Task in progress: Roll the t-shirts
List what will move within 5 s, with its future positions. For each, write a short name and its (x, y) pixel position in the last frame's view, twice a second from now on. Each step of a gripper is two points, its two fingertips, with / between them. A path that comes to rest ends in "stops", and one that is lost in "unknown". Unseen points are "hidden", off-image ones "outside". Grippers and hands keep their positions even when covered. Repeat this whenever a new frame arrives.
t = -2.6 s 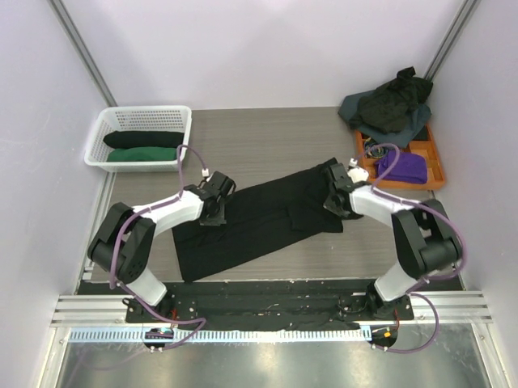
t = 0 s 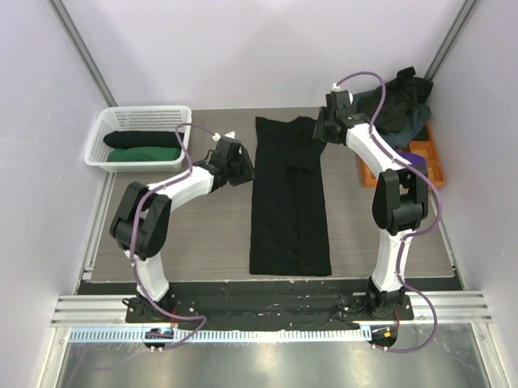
black t-shirt: (290, 197) (288, 195) (287, 193) (286, 190) (284, 188) stops
robot's left gripper: (249, 179)/(258, 176) (252, 159)/(261, 155) (260, 148)/(261, 147) (254, 141)/(256, 139) (238, 160)/(247, 153) (224, 218)/(235, 213) (226, 248)/(236, 244) (236, 254)/(245, 251) (244, 255)/(247, 255) (245, 254)/(245, 254) (252, 247)/(252, 247)
robot's right gripper: (317, 137)/(327, 139) (318, 154)/(328, 158) (316, 153)/(322, 155) (310, 144)/(315, 147) (313, 163)/(324, 167) (325, 216)/(336, 220) (317, 250)/(327, 254) (320, 259)/(325, 261) (322, 260)/(322, 260) (321, 258)/(321, 258) (318, 250)/(318, 250)

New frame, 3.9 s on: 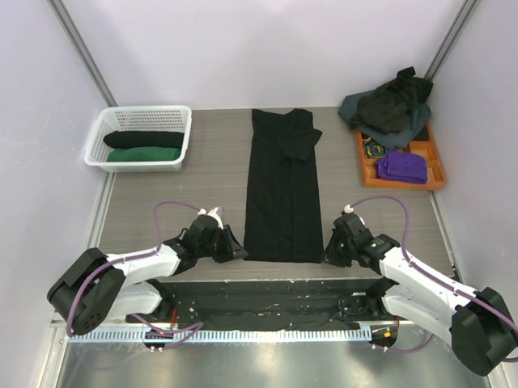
black t-shirt: (283, 187) (283, 186) (283, 185) (283, 182) (283, 177) stops
robot's left gripper: (244, 255)/(247, 254) (245, 254)/(245, 254) (251, 249)/(251, 249) (249, 233)/(249, 233) (247, 227)/(247, 227) (246, 224)/(246, 224) (244, 216)/(249, 212) (245, 212)/(251, 209) (256, 216)/(263, 213) (248, 216)/(255, 214) (238, 222)/(249, 220)
robot's right gripper: (322, 260)/(322, 260) (321, 258)/(321, 258) (319, 251)/(319, 251) (319, 238)/(319, 238) (323, 230)/(323, 231) (321, 219)/(322, 220) (317, 211)/(330, 215) (315, 212)/(316, 212) (290, 217)/(290, 217) (287, 218)/(289, 219) (312, 218)/(320, 220)

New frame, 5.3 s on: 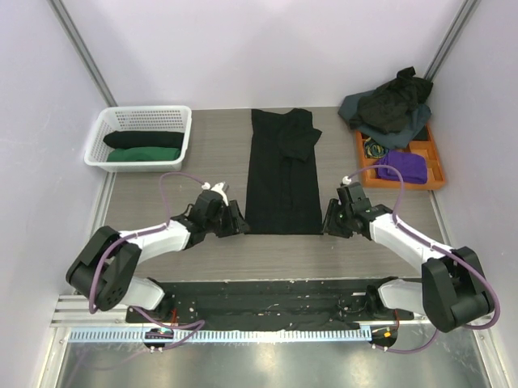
black t-shirt: (283, 174) (283, 174) (283, 174) (280, 182) (279, 184) (279, 184) (279, 183) (279, 180) (279, 177) stops
robot's left gripper: (239, 230)/(250, 228) (245, 229)/(252, 227) (249, 229)/(249, 229) (241, 236)/(242, 235) (236, 244)/(244, 243) (244, 245)/(244, 245) (243, 241)/(243, 241) (243, 226)/(243, 226) (243, 212)/(243, 212) (244, 208)/(245, 208) (240, 196)/(246, 194)
robot's right gripper: (321, 230)/(330, 232) (320, 233)/(327, 235) (321, 234)/(321, 234) (319, 241)/(319, 241) (319, 244)/(319, 244) (319, 244)/(319, 244) (317, 241)/(317, 241) (317, 227)/(317, 227) (320, 217)/(320, 217) (319, 205)/(319, 206) (317, 192)/(325, 195)

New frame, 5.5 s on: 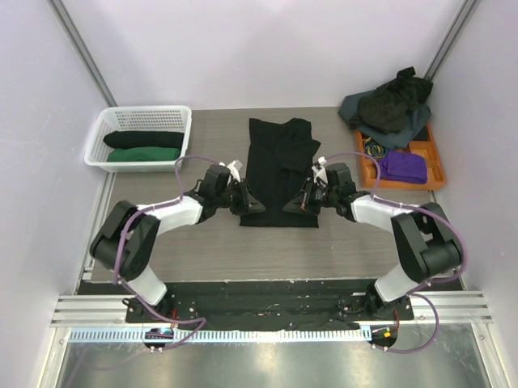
robot's left gripper: (262, 209)/(265, 208) (257, 208)/(259, 207) (239, 202)/(246, 201) (236, 215)/(248, 216) (238, 222)/(247, 223) (239, 224)/(246, 224) (242, 222)/(249, 222) (245, 224)/(245, 224) (241, 234)/(241, 234) (245, 228)/(245, 228) (245, 214)/(245, 214)
robot's right gripper: (286, 208)/(286, 208) (286, 208)/(286, 208) (307, 203)/(312, 206) (322, 219)/(329, 221) (320, 227)/(329, 228) (316, 223)/(320, 223) (317, 223)/(317, 223) (317, 224)/(317, 224) (317, 238)/(317, 238) (314, 230)/(314, 230) (316, 214)/(317, 214)

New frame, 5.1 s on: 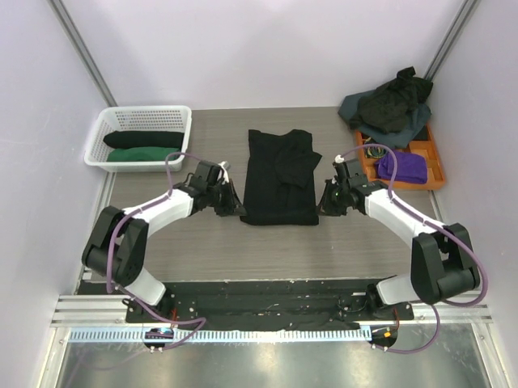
robot's left gripper: (246, 213)/(246, 213) (249, 203)/(249, 203) (245, 198)/(246, 198) (238, 189)/(244, 186) (259, 200)/(262, 200) (273, 198)/(273, 198) (262, 197)/(262, 196) (259, 196)/(259, 196) (244, 194)/(252, 191) (235, 212)/(244, 210) (238, 215)/(247, 214)
robot's right gripper: (317, 212)/(318, 212) (317, 206)/(317, 206) (316, 198)/(316, 199) (316, 187)/(322, 189) (301, 198)/(301, 198) (288, 202)/(288, 202) (287, 198)/(287, 198) (307, 195)/(307, 195) (316, 198)/(323, 200) (317, 211)/(325, 211) (314, 215)/(321, 216)

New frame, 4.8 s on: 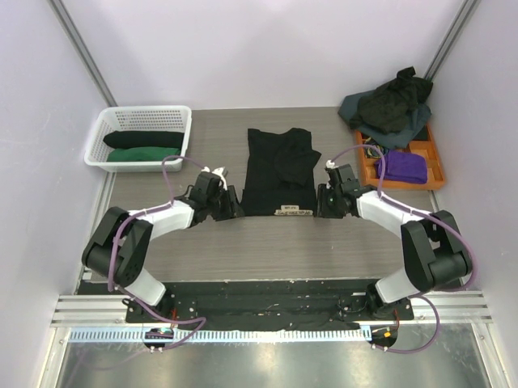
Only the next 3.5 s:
black t-shirt: (280, 173) (280, 173) (279, 174) (279, 189) (278, 191) (279, 187) (279, 182) (279, 177)
robot's left gripper: (236, 216)/(244, 214) (240, 214)/(247, 213) (245, 214)/(245, 214) (244, 231)/(244, 231) (244, 229)/(244, 229) (243, 219)/(243, 219) (247, 200)/(247, 200) (245, 190)/(245, 189)
robot's right gripper: (315, 215)/(324, 215) (315, 216)/(316, 216) (313, 216)/(313, 216) (312, 229)/(312, 229) (314, 233)/(314, 233) (313, 218)/(313, 218) (316, 207)/(316, 207) (314, 191)/(314, 191)

